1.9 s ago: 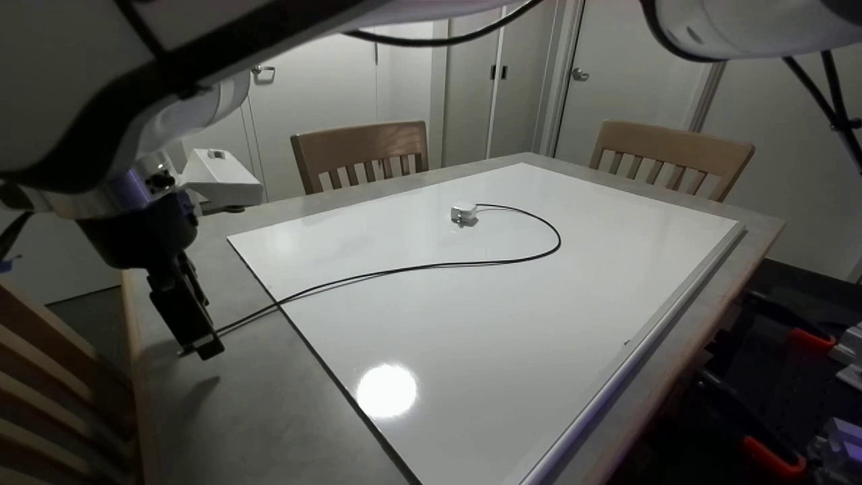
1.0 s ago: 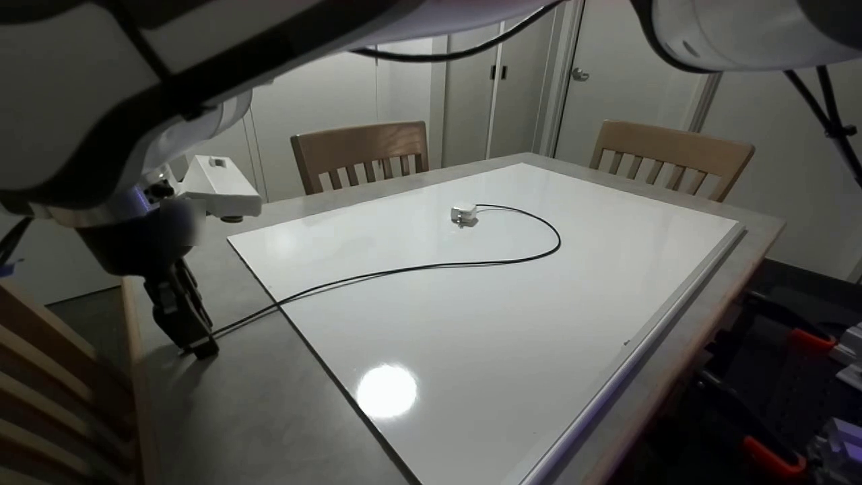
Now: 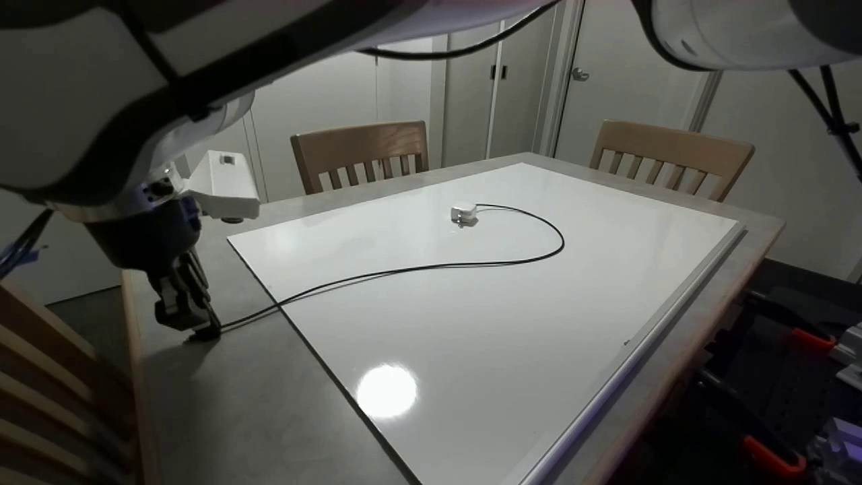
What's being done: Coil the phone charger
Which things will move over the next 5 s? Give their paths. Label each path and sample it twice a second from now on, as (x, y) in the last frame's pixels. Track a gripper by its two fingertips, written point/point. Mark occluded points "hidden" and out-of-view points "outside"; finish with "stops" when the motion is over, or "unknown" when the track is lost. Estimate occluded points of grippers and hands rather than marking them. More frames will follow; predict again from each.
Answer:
white phone charger with black cable: (431, 263) (445, 258) (449, 254) (450, 253) (459, 251) (473, 248) (483, 248) (492, 248) (500, 248) stops
gripper: (210, 331)/(211, 335) (242, 304)/(242, 309) (250, 277)/(249, 282) (250, 276)/(249, 281) (254, 275)/(253, 280) (296, 249)/(294, 253) (333, 237)/(329, 241) (360, 230)/(356, 233) (365, 228)/(361, 230) (379, 222)/(375, 225) (402, 219)/(399, 220)

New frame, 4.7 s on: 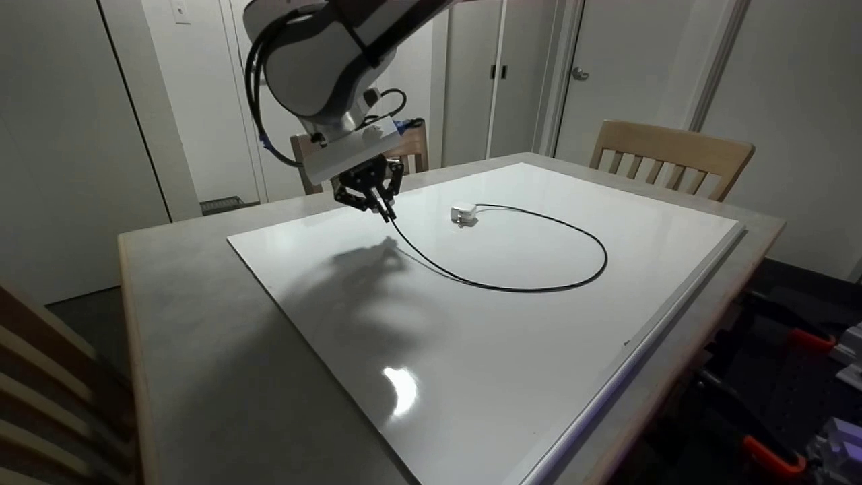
white phone charger with black cable: (505, 245) (506, 244) (507, 243) (508, 243) (508, 242) (514, 238) (512, 234) (507, 229) (506, 227) stops
gripper: (391, 218)/(387, 220) (410, 223)/(406, 223) (425, 223)/(421, 224) (424, 224)/(420, 224) (426, 218)/(423, 218) (450, 202)/(446, 202) (469, 196)/(466, 195) (493, 200)/(492, 199) (512, 203)/(510, 201) (528, 202)/(527, 201) (551, 200)/(551, 198)

